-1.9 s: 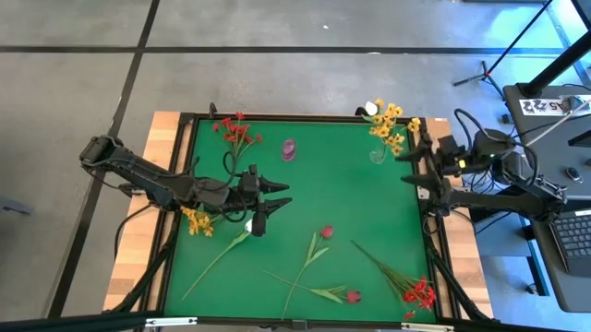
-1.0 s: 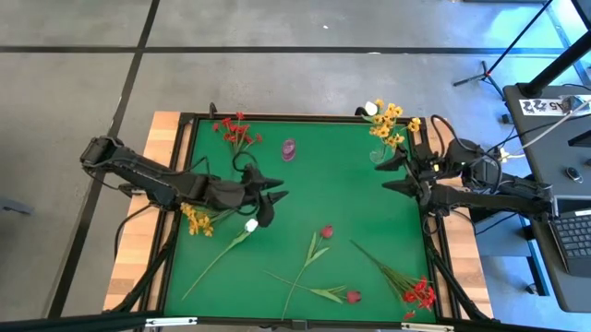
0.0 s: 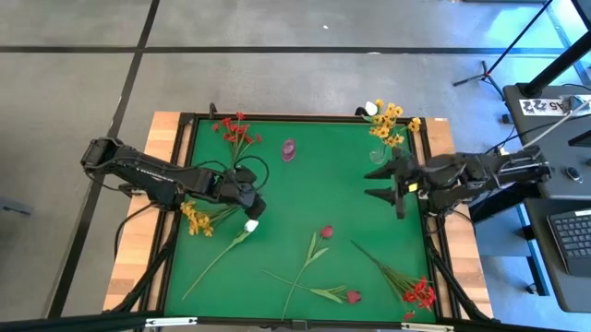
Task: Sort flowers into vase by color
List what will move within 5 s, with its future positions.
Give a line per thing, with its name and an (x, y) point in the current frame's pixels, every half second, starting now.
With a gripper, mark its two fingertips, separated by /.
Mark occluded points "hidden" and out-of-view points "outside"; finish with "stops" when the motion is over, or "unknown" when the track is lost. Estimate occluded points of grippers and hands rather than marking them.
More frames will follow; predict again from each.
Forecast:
red flower bunch: (236, 144) (236, 144) (236, 144) (236, 144) (236, 144) (236, 144) (237, 145) (243, 142) (261, 123) (288, 106) (308, 97)
robot's left gripper: (253, 189)/(259, 195) (234, 174)/(243, 179) (229, 163)/(238, 167) (230, 164)/(238, 168) (230, 164)/(238, 167) (231, 165)/(239, 169) (235, 170)/(239, 172) (234, 168)/(235, 168) (246, 148)/(246, 148) (292, 140)/(292, 140) (305, 128)/(305, 128)
robot's right gripper: (364, 192)/(364, 178) (366, 224)/(364, 210) (378, 230)/(378, 217) (378, 230)/(379, 217) (377, 230)/(378, 217) (375, 228)/(377, 215) (372, 231)/(374, 218) (372, 230)/(374, 216) (372, 228)/(373, 215) (371, 224)/(373, 211) (367, 225)/(370, 212)

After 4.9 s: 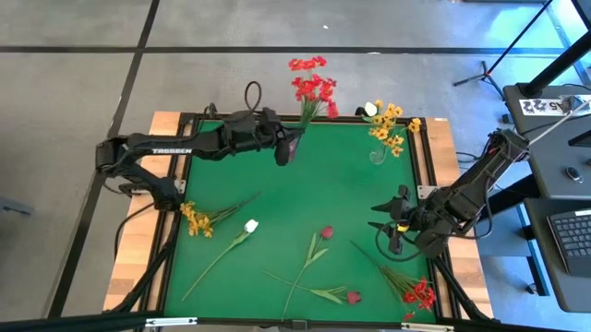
red flower bunch: (309, 98) (301, 94) (294, 91) (293, 90) (293, 91) (298, 99) (299, 108) (293, 106) (293, 105) (299, 104) (299, 104)
robot's left gripper: (304, 130)/(304, 130) (303, 117)/(303, 117) (292, 120)/(292, 120) (291, 117)/(291, 117) (293, 121)/(293, 121) (295, 127)/(295, 127) (295, 130)/(297, 133) (290, 134)/(294, 140) (275, 138)/(279, 146) (273, 209)/(273, 219) (289, 249)/(289, 259)

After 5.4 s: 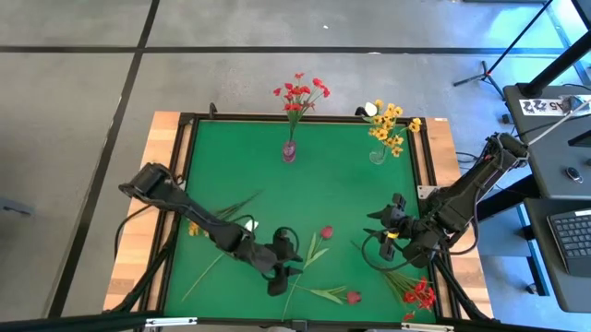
dark pink tulip: (309, 260) (309, 260) (309, 260) (309, 260) (309, 249) (310, 210) (308, 214) (310, 212) (307, 215) (304, 222) (302, 223)
robot's left gripper: (302, 262)/(302, 273) (300, 258)/(301, 268) (296, 256)/(297, 266) (281, 240)/(282, 250) (275, 235)/(276, 245) (275, 235)/(277, 245) (277, 232)/(279, 242) (277, 230)/(279, 240) (283, 214)/(285, 224) (282, 204)/(283, 214) (280, 203)/(280, 209)
robot's right gripper: (363, 230)/(367, 217) (353, 238)/(356, 225) (328, 251)/(328, 238) (320, 249)/(319, 237) (320, 244)/(320, 232) (322, 232)/(325, 221) (326, 230)/(327, 221) (329, 225)/(329, 224) (328, 227)/(328, 226) (323, 238)/(323, 236) (324, 237)/(324, 234)

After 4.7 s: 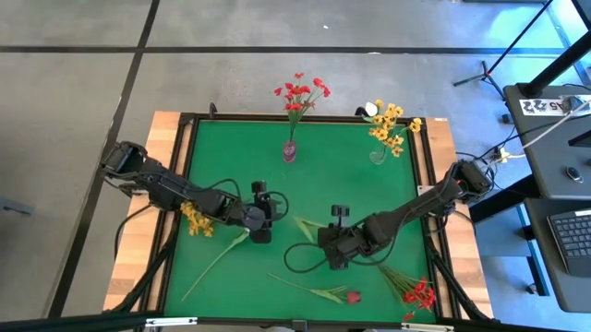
dark pink tulip: (303, 223) (302, 222) (302, 222) (302, 222) (302, 222) (302, 221) (305, 217) (309, 214) (311, 201) (321, 196) (336, 185)
robot's left gripper: (281, 204)/(282, 213) (279, 205)/(279, 208) (278, 207)/(278, 207) (277, 207)/(277, 212) (277, 198)/(277, 206) (276, 202)/(276, 203) (276, 201)/(276, 201) (277, 201)/(277, 201) (280, 201)/(280, 201) (293, 201)/(293, 201) (304, 193)/(304, 193)
robot's right gripper: (324, 237)/(324, 235) (324, 237)/(324, 234) (324, 237)/(324, 234) (324, 237)/(324, 234) (324, 237)/(324, 234) (324, 237)/(325, 235) (329, 235)/(330, 228) (325, 239)/(327, 225) (327, 231)/(331, 215) (343, 237)/(351, 222) (330, 252)/(336, 238)

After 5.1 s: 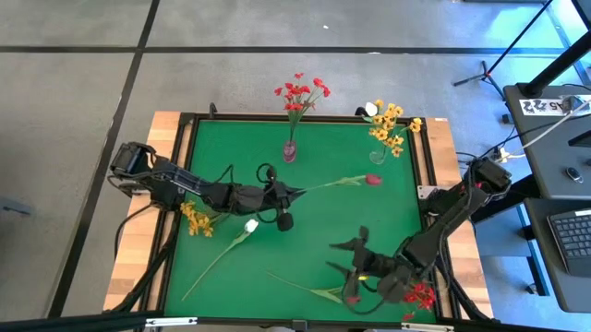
dark pink tulip: (339, 183) (342, 178) (344, 194) (343, 197) (341, 197) (337, 197) (333, 197) stops
robot's left gripper: (306, 192)/(306, 192) (306, 191)/(306, 191) (305, 210)/(305, 210) (304, 213)/(304, 213) (304, 213)/(304, 213) (292, 203)/(292, 211) (293, 197)/(294, 209) (311, 193)/(312, 204) stops
robot's right gripper: (325, 261)/(329, 246) (325, 242)/(327, 228) (324, 211)/(324, 197) (320, 205)/(320, 193) (318, 198)/(319, 197) (315, 196)/(315, 195) (313, 197)/(314, 196) stops

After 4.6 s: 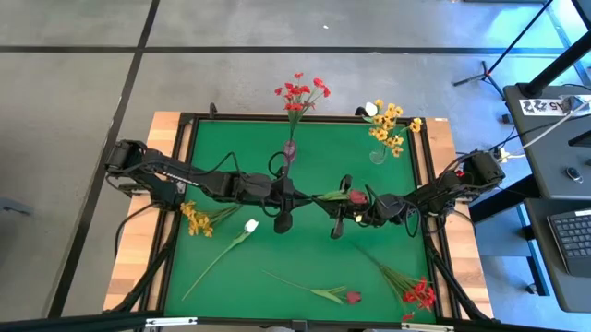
dark pink tulip: (330, 196) (329, 196) (328, 196) (328, 190) (318, 167) (302, 138) (293, 115) (294, 101) (301, 102) (303, 106) (303, 110)
robot's left gripper: (311, 199)/(311, 201) (310, 197)/(311, 202) (310, 200)/(310, 200) (309, 196)/(309, 196) (303, 175)/(303, 175) (292, 144)/(292, 144) (289, 127)/(289, 127) (293, 114)/(293, 114) (296, 116)/(296, 116) (298, 120)/(298, 121) (300, 124)/(301, 126)
robot's right gripper: (312, 199)/(312, 198) (311, 200)/(312, 199) (311, 199)/(312, 198) (310, 206)/(313, 193) (317, 213)/(322, 197) (324, 216)/(330, 201) stops

